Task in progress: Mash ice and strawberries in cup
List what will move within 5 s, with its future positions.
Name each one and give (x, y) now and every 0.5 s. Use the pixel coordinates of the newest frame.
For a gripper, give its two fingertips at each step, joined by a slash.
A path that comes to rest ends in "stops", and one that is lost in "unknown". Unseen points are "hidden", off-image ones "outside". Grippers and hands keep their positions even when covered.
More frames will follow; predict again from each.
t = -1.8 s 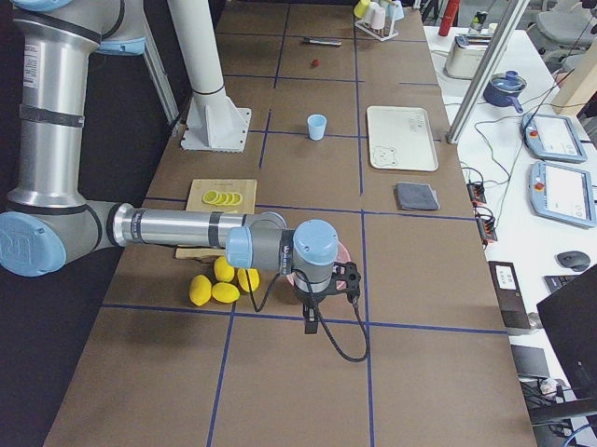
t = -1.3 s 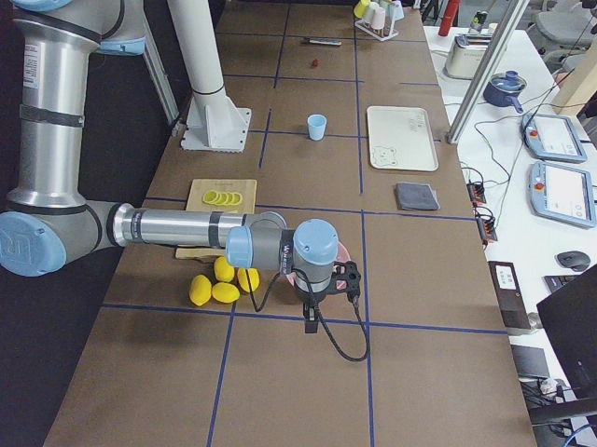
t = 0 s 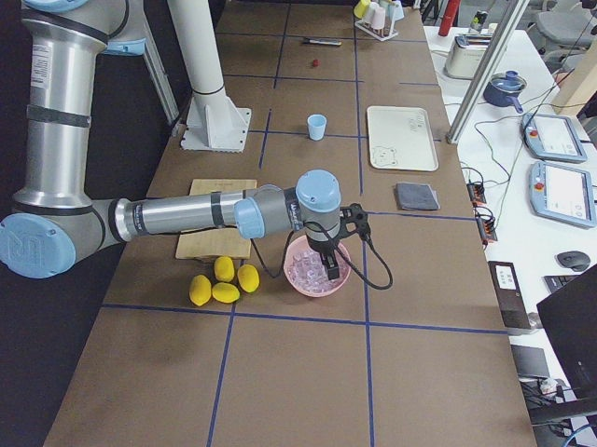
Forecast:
clear ice cube: (318, 264) (318, 264) (318, 264) (318, 264) (318, 264) (318, 264) (318, 264) (319, 262) (325, 250) (330, 238) (330, 200)
robot's right gripper: (321, 244)/(331, 273) (319, 222)/(329, 248) (319, 230)/(327, 253) (316, 237)/(323, 257) (314, 246)/(320, 264) (313, 248)/(319, 265) (312, 250)/(318, 266) (311, 252)/(316, 266) (312, 254)/(315, 261) (325, 233)/(327, 240) (346, 192)/(348, 198)

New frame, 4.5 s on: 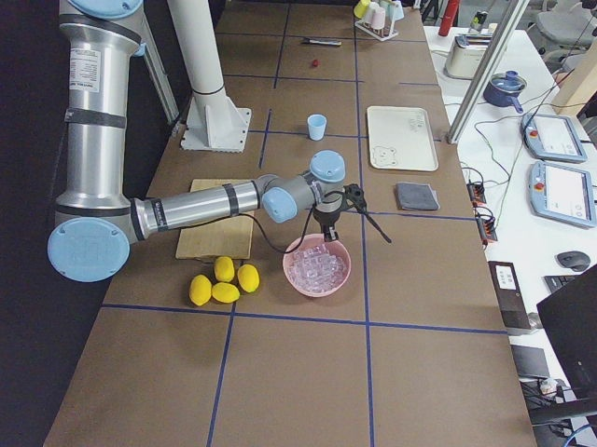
clear ice cube: (330, 238) (330, 200) (330, 162) (330, 130) hidden hidden hidden hidden hidden hidden hidden
robot's right gripper: (325, 233)/(327, 240) (346, 192)/(348, 199) (339, 150)/(341, 155) (327, 122)/(328, 127) (319, 112)/(319, 116) (316, 114)/(317, 122) (316, 109)/(318, 124) (331, 116)/(333, 132) (356, 147)/(362, 165) (356, 200)/(368, 220) (330, 238)/(344, 261)

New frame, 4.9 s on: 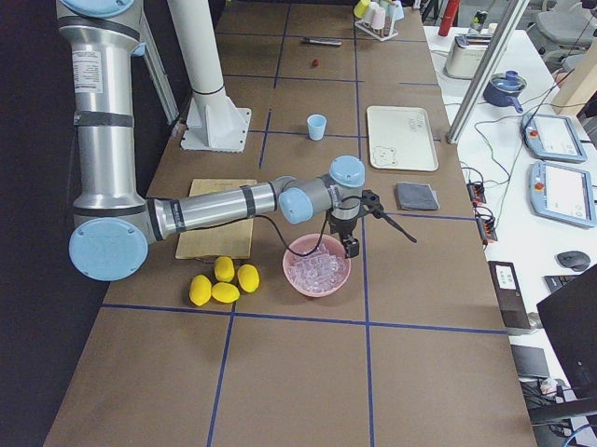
clear ice cube: (313, 277) (313, 277) (313, 277) (313, 277) (316, 264) (318, 251) (321, 234) (320, 187) (319, 139) hidden hidden
robot's right gripper: (335, 233)/(348, 256) (312, 252)/(328, 274) (303, 259)/(319, 278) (301, 263)/(314, 280) (303, 270)/(310, 277) (308, 267)/(312, 273) (316, 229)/(319, 234) (330, 172)/(332, 178) (321, 129)/(322, 134) (319, 111)/(319, 115) (315, 111)/(315, 115)

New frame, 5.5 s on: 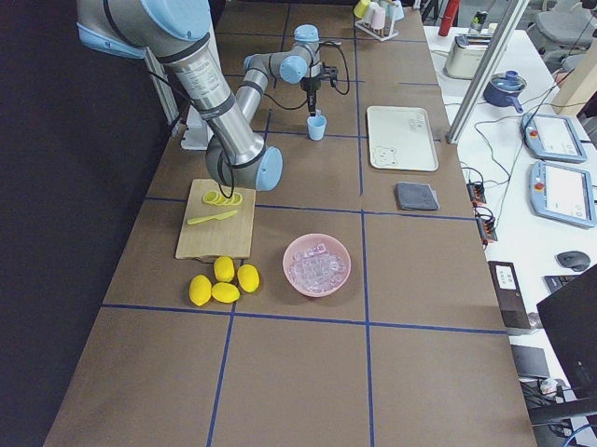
clear ice cube: (327, 273) (327, 273) (327, 273) (327, 273) (327, 273) (327, 273) (327, 273) (327, 273) (327, 273) (331, 265) (337, 251)
robot's right gripper: (313, 111)/(313, 117) (313, 105)/(313, 119) (330, 113)/(331, 128) (347, 141)/(352, 159) (344, 188)/(355, 210) (328, 223)/(340, 246) (323, 243)/(334, 265) (319, 253)/(329, 272) (318, 259)/(327, 276) (318, 262)/(325, 275) (321, 264)/(324, 269)

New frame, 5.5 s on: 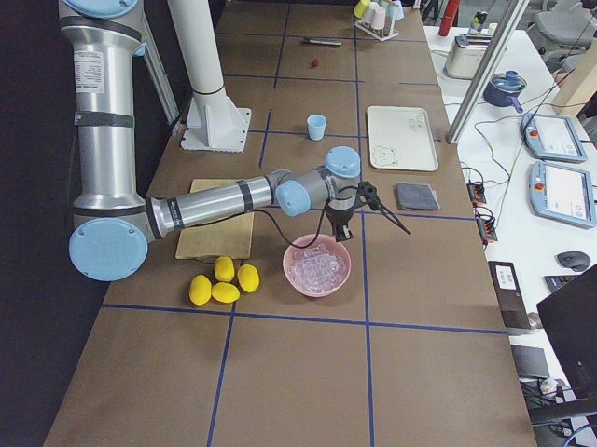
clear ice cube: (343, 237) (339, 182) (331, 139) (326, 120) hidden hidden hidden hidden hidden hidden hidden
robot's left gripper: outside outside outside outside outside outside outside outside outside outside outside/(337, 1)
robot's right gripper: (336, 233)/(339, 239) (340, 178)/(341, 183) (329, 134)/(330, 138) (322, 112)/(322, 116) (318, 114)/(318, 119) (317, 109)/(318, 124) (332, 117)/(334, 133) (356, 157)/(363, 175) (349, 214)/(362, 237) (312, 266)/(322, 297) (302, 279)/(305, 313)

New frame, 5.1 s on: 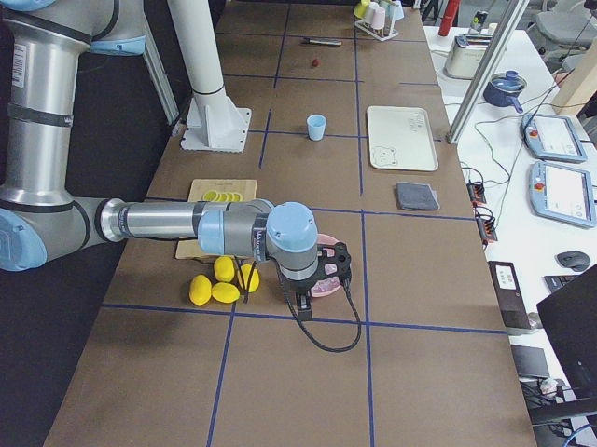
red strawberry: (315, 63) (315, 63) (315, 63) (315, 63) (315, 63) (316, 64) (316, 64) (317, 64) (321, 70) (328, 78) (333, 85)
robot's left gripper: outside/(337, 2) (333, 13)/(331, 20) (323, 36)/(321, 44) (320, 46)/(318, 55) (317, 55)/(314, 64) (317, 57)/(315, 66) (316, 60)/(314, 67) (316, 64)/(315, 67) (324, 69)/(323, 71) (335, 76)/(335, 79) (330, 88)/(330, 91)
robot's right gripper: (303, 278)/(307, 313) (319, 278)/(324, 312) stops

